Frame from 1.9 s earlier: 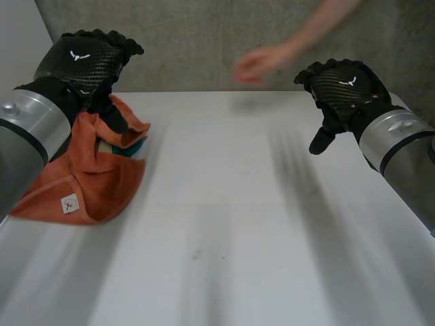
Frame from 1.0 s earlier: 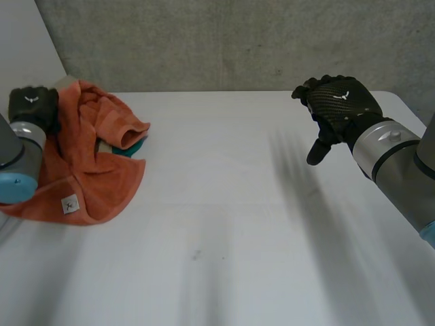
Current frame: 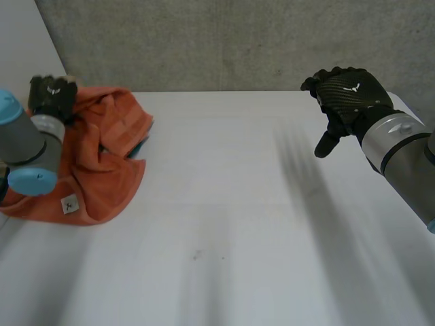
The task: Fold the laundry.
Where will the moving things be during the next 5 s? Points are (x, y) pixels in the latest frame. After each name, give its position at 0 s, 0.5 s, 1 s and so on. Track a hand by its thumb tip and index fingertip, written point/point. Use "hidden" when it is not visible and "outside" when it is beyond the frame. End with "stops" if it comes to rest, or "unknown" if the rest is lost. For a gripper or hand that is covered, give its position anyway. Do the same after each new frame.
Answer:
orange towel: (80, 158) (82, 160) (83, 162) (138, 169) (215, 181) (237, 196) (251, 206) (245, 204) (231, 102) (246, 124) (251, 157)
left robot hand: (79, 122)/(74, 85) (187, 156)/(194, 96) (147, 164)/(157, 112) (156, 170)/(170, 126) (232, 187)/(250, 138) (180, 212)/(193, 158) (152, 226)/(160, 181) (156, 190)/(161, 161) outside (157, 155)/(165, 126) (155, 174)/(165, 143)
right robot hand: (319, 154)/(302, 88) (337, 141)/(324, 74) (341, 139)/(329, 72) (345, 135)/(334, 67) (348, 134)/(336, 67) (321, 164)/(297, 110) (291, 181)/(265, 137) (270, 177)/(255, 149) (315, 54)/(308, 40) (320, 117)/(310, 98) (329, 189)/(320, 147)

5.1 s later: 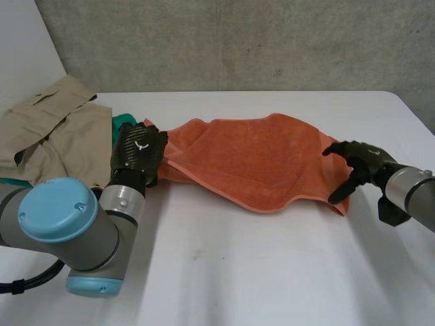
orange towel: (251, 162) (249, 161) (259, 171) (262, 174) (262, 174) (262, 174) (262, 174) (262, 171) (262, 213) (264, 130) (260, 86)
left robot hand: (155, 179)/(165, 147) (152, 183)/(163, 149) (135, 210)/(150, 165) (138, 209)/(155, 169) (145, 204)/(161, 171) (148, 210)/(164, 179) (152, 198)/(165, 175) (145, 185)/(159, 159) (108, 269)/(127, 244) outside outside
right robot hand: (332, 200)/(324, 153) (340, 186)/(337, 168) (386, 186)/(378, 173) (394, 189)/(386, 175) (392, 190)/(385, 177) (391, 192)/(384, 178) (390, 194)/(383, 181) (391, 194)/(384, 181) (428, 236)/(426, 209) outside outside

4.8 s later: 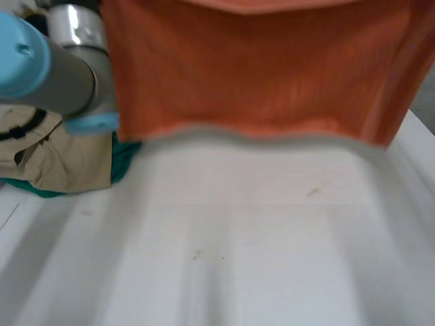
orange towel: (265, 61) (253, 123) (256, 180) (257, 112) (250, 73) (252, 150) (257, 189) (258, 186) (260, 183) (297, 188) (326, 191)
left robot hand: outside (133, 156)/(139, 132) (118, 206)/(133, 178) outside (115, 107)/(118, 80) (102, 197)/(113, 169) (104, 228)/(119, 201) (122, 181)/(134, 153) (137, 148)/(148, 121) stops
right robot hand: outside (383, 147)/(370, 124) (409, 180)/(397, 163) outside (390, 92)/(378, 61) (417, 164)/(412, 133) (424, 200)/(420, 164) (406, 180)/(396, 137) (396, 185)/(378, 137) outside outside

